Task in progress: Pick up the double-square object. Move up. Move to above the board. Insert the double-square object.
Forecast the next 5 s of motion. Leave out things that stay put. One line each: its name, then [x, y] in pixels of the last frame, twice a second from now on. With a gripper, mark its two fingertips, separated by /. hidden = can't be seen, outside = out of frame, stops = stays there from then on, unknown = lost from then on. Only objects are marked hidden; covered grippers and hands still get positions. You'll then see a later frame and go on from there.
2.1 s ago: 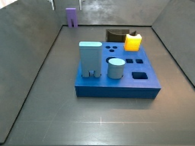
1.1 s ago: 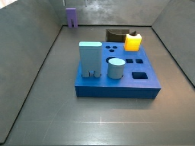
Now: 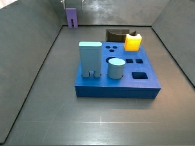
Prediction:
purple double-square peg: [72, 18] [72, 18] [73, 18] [73, 18] [74, 17] [74, 17] [73, 17] [72, 14] [69, 9] [67, 4] [65, 1]
gripper: [82, 10]/[66, 9] [80, 11]/[65, 11] [83, 13]/[68, 12] [82, 13]/[67, 13] [77, 13]/[71, 12] [78, 13]/[71, 12] [77, 13]/[71, 12] [75, 9]/[68, 9] [73, 3]/[66, 3] outside outside

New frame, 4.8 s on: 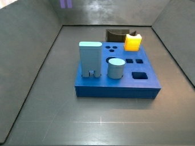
purple double-square peg: [66, 1] [65, 0] hidden hidden hidden hidden hidden hidden hidden [105, 0] [106, 1]

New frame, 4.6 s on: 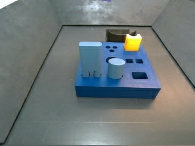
purple double-square peg: [105, 0] [106, 1] [111, 3] [121, 11] [131, 21] [137, 30] [143, 39] [142, 43] [141, 44] [140, 46] [135, 50]
gripper: outside outside outside [132, 0]/outside [140, 13]/[126, 12] [148, 26]/[135, 26] [152, 33]/[139, 33] [150, 35]/[137, 35] [148, 39]/[136, 38] [148, 39]/[135, 39] [142, 43]/[130, 43]

